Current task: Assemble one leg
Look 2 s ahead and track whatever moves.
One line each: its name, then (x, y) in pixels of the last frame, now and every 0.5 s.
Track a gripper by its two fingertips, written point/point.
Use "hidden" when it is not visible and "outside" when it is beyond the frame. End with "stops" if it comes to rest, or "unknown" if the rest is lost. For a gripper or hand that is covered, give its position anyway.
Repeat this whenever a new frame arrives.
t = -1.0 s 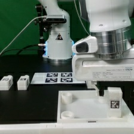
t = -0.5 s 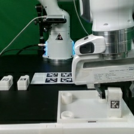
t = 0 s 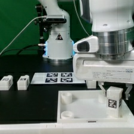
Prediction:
gripper: (111, 97)/(123, 98) (117, 98)/(126, 102) (122, 97)/(125, 103) (121, 94)/(127, 107) (122, 83)/outside

